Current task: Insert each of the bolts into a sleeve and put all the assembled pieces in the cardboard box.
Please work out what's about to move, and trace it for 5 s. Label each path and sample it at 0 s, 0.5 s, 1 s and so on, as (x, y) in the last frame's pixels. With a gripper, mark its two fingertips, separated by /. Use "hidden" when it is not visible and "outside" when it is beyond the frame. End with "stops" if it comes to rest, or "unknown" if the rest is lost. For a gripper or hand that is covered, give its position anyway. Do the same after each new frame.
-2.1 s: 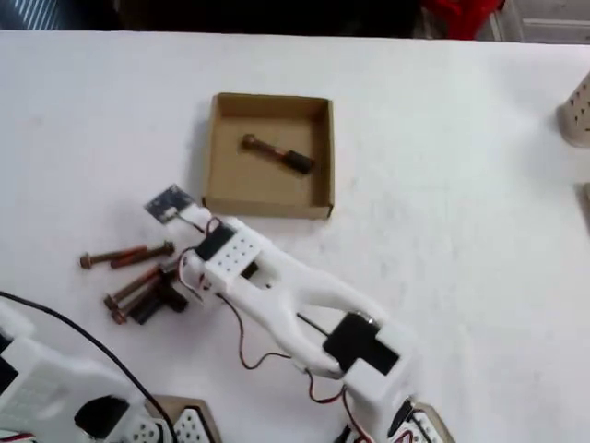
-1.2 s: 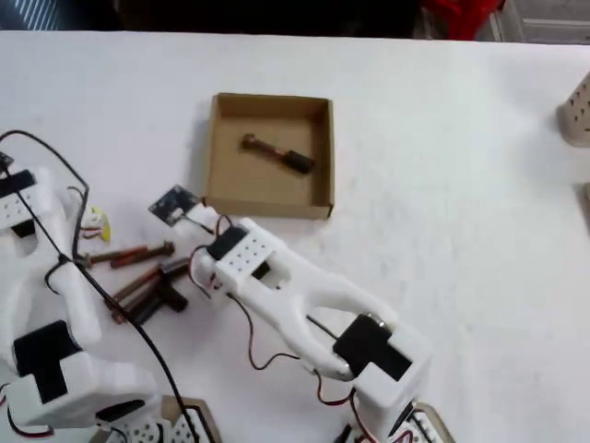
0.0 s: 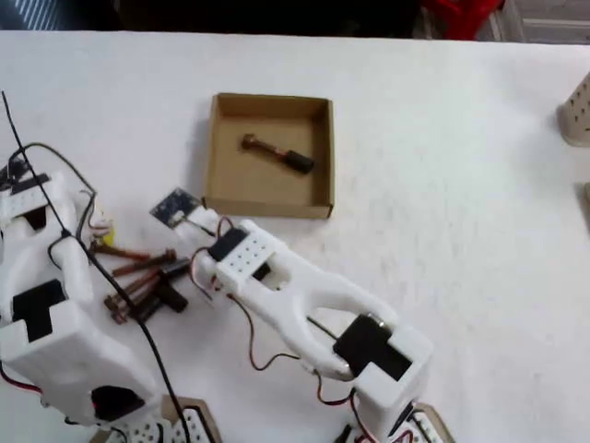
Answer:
copper bolt: (119, 252) (112, 251) (118, 221) (113, 213) (110, 207) (114, 202) (137, 177) (160, 152) (179, 143) (192, 158) (191, 163)
black sleeve: hidden hidden hidden hidden (224, 232) (217, 220) (213, 217) (210, 213) stops
left gripper: (109, 246)/(94, 255) (104, 238)/(96, 244) (111, 207)/(102, 213) (109, 200)/(100, 206) (107, 194)/(98, 200) (112, 189)/(103, 195) (140, 165)/(127, 170) (167, 142)/(151, 144) (189, 133)/(170, 135) (201, 148)/(183, 149) (199, 153)/(182, 155)
right gripper: (212, 281)/(224, 269) (212, 281)/(224, 269) (213, 278)/(226, 265) (215, 260)/(229, 246) (214, 241)/(229, 226) (205, 223)/(221, 209) (202, 219)/(218, 205) (199, 216)/(216, 201) stops

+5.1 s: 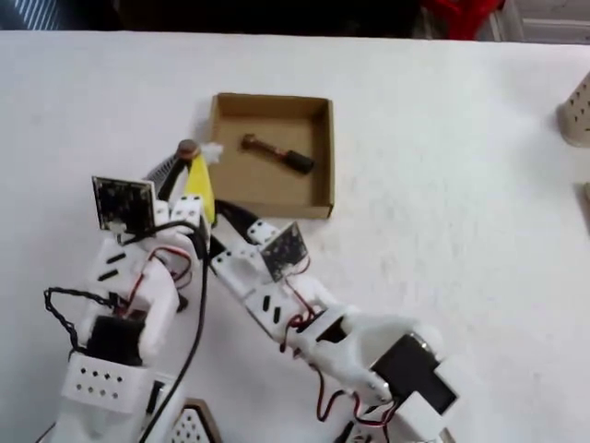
copper bolt: (190, 163) (190, 164) (192, 166) (197, 172) (202, 180) (204, 198) (207, 211) (216, 207) (228, 200) (282, 146) (265, 118)
black sleeve: (207, 211) (207, 211) (207, 211) hidden hidden (207, 212) (209, 214) (218, 209) (229, 203) (282, 147) (263, 113)
left gripper: (198, 153)/(181, 155) (199, 153)/(181, 155) (201, 156)/(183, 157) (206, 162)/(187, 163) (217, 171)/(192, 170) (224, 189)/(192, 189) (218, 185)/(172, 179) (148, 215)/(110, 205) (63, 257)/(41, 247) (61, 262)/(41, 257) (63, 264)/(42, 258)
right gripper: (198, 214)/(216, 200) (198, 214)/(216, 200) (198, 214)/(216, 200) (198, 214)/(216, 200) (198, 214)/(217, 201) (199, 216)/(217, 203) (201, 218)/(219, 205) (209, 212)/(226, 199) (218, 205)/(235, 192) (270, 152)/(291, 143) (255, 124)/(274, 112)

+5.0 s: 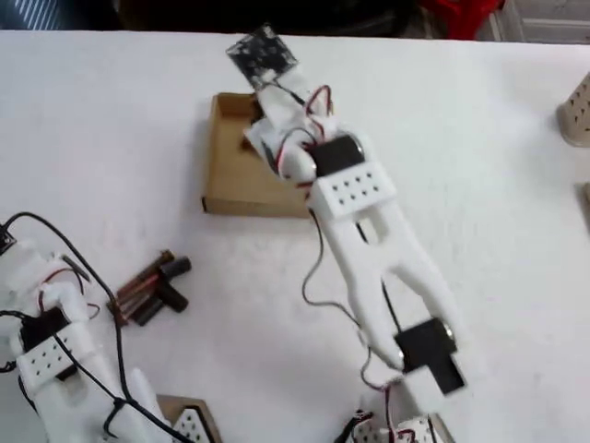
copper bolt: (265, 118) (274, 131) (283, 143) (289, 154) (292, 163) (294, 169) (295, 168) hidden (296, 168) stops
black sleeve: (263, 113) hidden hidden hidden hidden (283, 166) (285, 164) hidden (288, 163) stops
left gripper: (63, 264)/(42, 258) (65, 265)/(44, 261) (67, 267)/(45, 263) (68, 268)/(46, 264) (68, 268)/(46, 264) (68, 268)/(46, 264) (63, 269)/(41, 265) (55, 271)/(33, 268) outside outside outside
right gripper: (255, 124)/(274, 112) (265, 136)/(282, 124) (275, 149)/(291, 137) (280, 160)/(296, 146) (279, 169)/(298, 153) (279, 174)/(300, 156) (273, 185)/(298, 166) (242, 244)/(262, 224) (199, 295)/(211, 270) (180, 289)/(187, 261) (173, 283)/(178, 258)

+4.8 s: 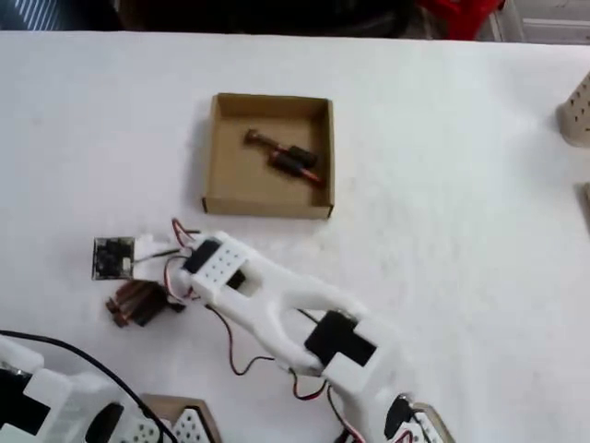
copper bolt: (147, 272) (147, 272) (146, 272) (146, 272) (146, 272) (146, 272) (146, 272) (146, 269) (145, 252) (145, 233) (175, 243)
copper bolt: (135, 290) (135, 290) (136, 289) (136, 289) (136, 289) (136, 289) (136, 288) (136, 285) (135, 268) (133, 251) (137, 254)
left gripper: outside outside outside outside (109, 253)/(87, 244) (149, 272)/(129, 257) (157, 278)/(136, 266) (158, 272)/(141, 260) (157, 255)/(144, 244) (156, 235)/(144, 226) (160, 238)/(144, 228)
right gripper: (173, 285)/(179, 258) (173, 280)/(176, 258) (184, 274)/(188, 255) (236, 269)/(246, 253) (287, 266)/(301, 252) (289, 266)/(302, 252) (289, 266)/(302, 252) (289, 266)/(302, 252) (289, 265)/(303, 251) (285, 266)/(299, 252) (280, 269)/(295, 255)

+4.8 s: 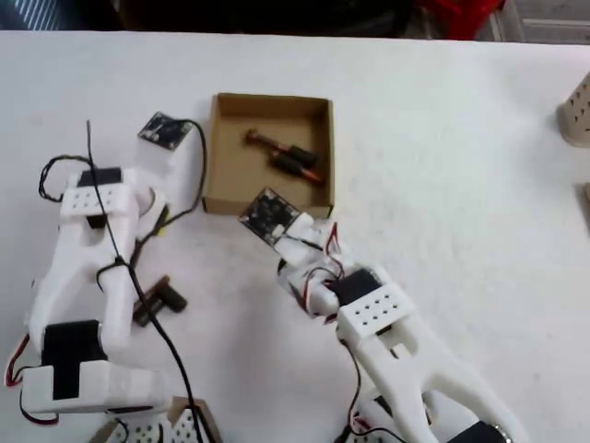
copper bolt: (147, 234) (218, 256) (230, 263) (235, 266) (234, 267) (233, 266) (232, 262) (220, 252) (208, 243) (199, 234) (192, 209)
black sleeve: (288, 263) (288, 263) (295, 260) (320, 260) (350, 262) (351, 269) (342, 272) (308, 256) (274, 240) (261, 226) (273, 220)
left gripper: (157, 236)/(145, 227) (164, 242)/(143, 230) (202, 254)/(181, 238) (231, 264)/(209, 247) (250, 272)/(227, 253) (249, 269)/(231, 253) (248, 261)/(232, 249) (234, 248)/(218, 239) (220, 235)/(205, 229) (210, 222)/(195, 218) (202, 194)/(186, 192)
right gripper: (280, 269)/(295, 255) (280, 269)/(295, 255) (287, 265)/(302, 252) (312, 265)/(328, 253) (341, 267)/(358, 257) (342, 274)/(359, 264) (332, 277)/(349, 266) (297, 260)/(316, 247) (262, 242)/(282, 229) (249, 227)/(269, 214) (260, 221)/(281, 210)

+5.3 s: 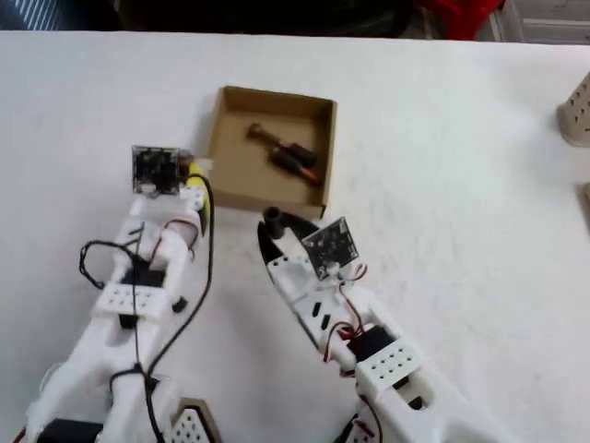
copper bolt: (187, 177) (207, 165) (236, 190) (249, 191) (258, 184) (263, 181) (264, 184) (264, 191) (270, 209) (276, 227) (276, 227)
left gripper: (195, 164)/(178, 164) (219, 155)/(199, 154) (250, 182)/(228, 183) (263, 182)/(241, 184) (271, 172)/(250, 175) (276, 169)/(255, 172) (276, 173)/(255, 177) (276, 181)/(255, 183) (292, 203)/(259, 198) (308, 226)/(262, 213) (300, 224)/(251, 212)

